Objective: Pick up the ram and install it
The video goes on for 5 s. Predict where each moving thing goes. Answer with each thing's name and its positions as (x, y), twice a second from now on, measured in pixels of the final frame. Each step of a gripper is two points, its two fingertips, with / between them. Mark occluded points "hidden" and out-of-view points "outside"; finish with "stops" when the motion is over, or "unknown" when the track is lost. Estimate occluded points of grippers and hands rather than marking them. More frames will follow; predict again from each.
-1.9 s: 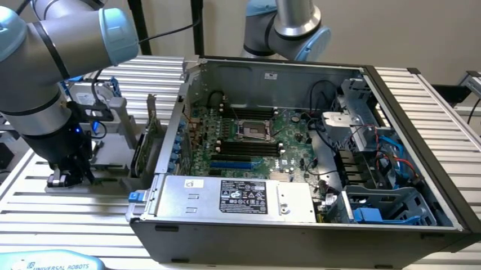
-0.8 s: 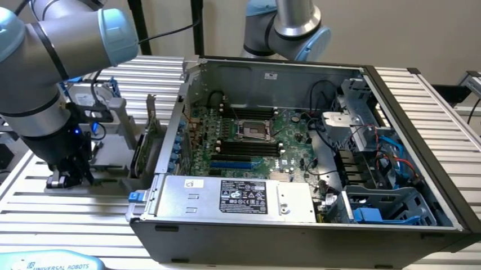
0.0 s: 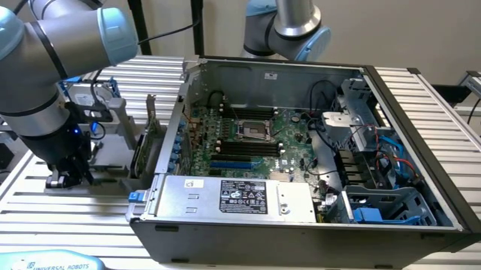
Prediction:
green RAM stick: (87, 181) (83, 177) (80, 173) (75, 167) (71, 160) (67, 153) (64, 145) (67, 136) (73, 128) (85, 124) (97, 120)
gripper: (86, 181)/(86, 183) (85, 179)/(84, 181) (81, 174)/(81, 175) (77, 167)/(76, 168) (72, 159)/(71, 161) (69, 151)/(68, 153) (68, 143)/(67, 144) (71, 134)/(70, 135) (78, 125)/(78, 126) (90, 118)/(89, 120) (103, 114)/(102, 115)

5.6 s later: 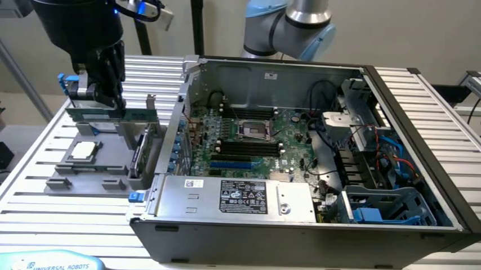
green RAM stick: (112, 115) (127, 115) (142, 114) (157, 114) (172, 115) (185, 115) (198, 114) (211, 114) (224, 114) (234, 112) (241, 106)
gripper: (120, 112)/(119, 114) (135, 112)/(135, 114) (150, 112)/(150, 113) (165, 112)/(165, 113) (180, 112)/(179, 114) (193, 112)/(193, 114) (207, 113)/(207, 114) (220, 113)/(220, 114) (234, 112)/(234, 114) (245, 110)/(245, 111) (250, 104)/(250, 106)

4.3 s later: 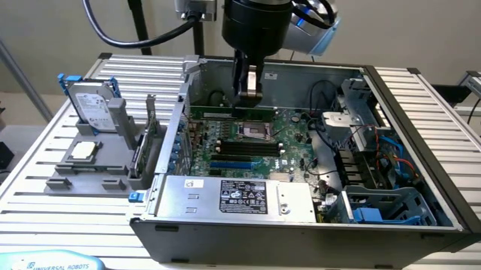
green RAM stick: (232, 114) (238, 108) (245, 103) (247, 99) (249, 96) (251, 93) (254, 93) stops
gripper: (241, 111)/(242, 113) (248, 107)/(249, 108) (250, 101)/(251, 102) (251, 96)/(251, 97) (252, 92)/(252, 93) (255, 91)/(255, 92) (257, 91)/(258, 92) stops

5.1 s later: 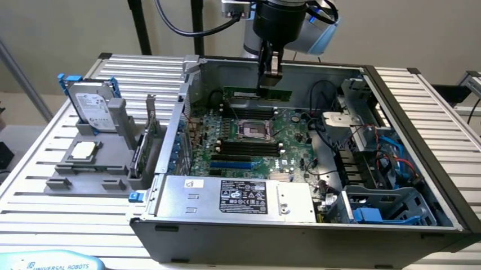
green RAM stick: (257, 94) (257, 95) (257, 97) (257, 103) (256, 108) (256, 113) (255, 117) (255, 121) (254, 125) (254, 128) (253, 131)
gripper: (261, 92)/(261, 93) (261, 92)/(261, 93) (260, 95)/(261, 97) (260, 101)/(260, 102) (260, 107)/(260, 108) (260, 113)/(260, 114) (259, 117)/(259, 118) (258, 121)/(259, 122) (258, 124)/(258, 125) (257, 127)/(258, 128) (257, 130)/(257, 131)

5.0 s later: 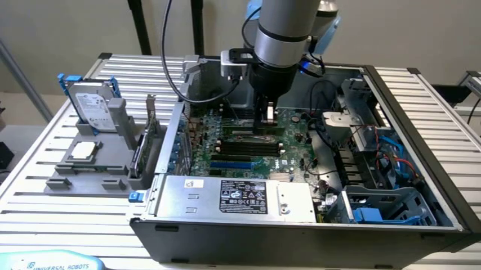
green RAM stick: (253, 131) (252, 134) (252, 138) (251, 140) (251, 142) stops
gripper: (257, 130)/(257, 131) (256, 133)/(256, 134) (255, 136)/(255, 137) (255, 139)/(255, 140) (255, 141)/(255, 143) stops

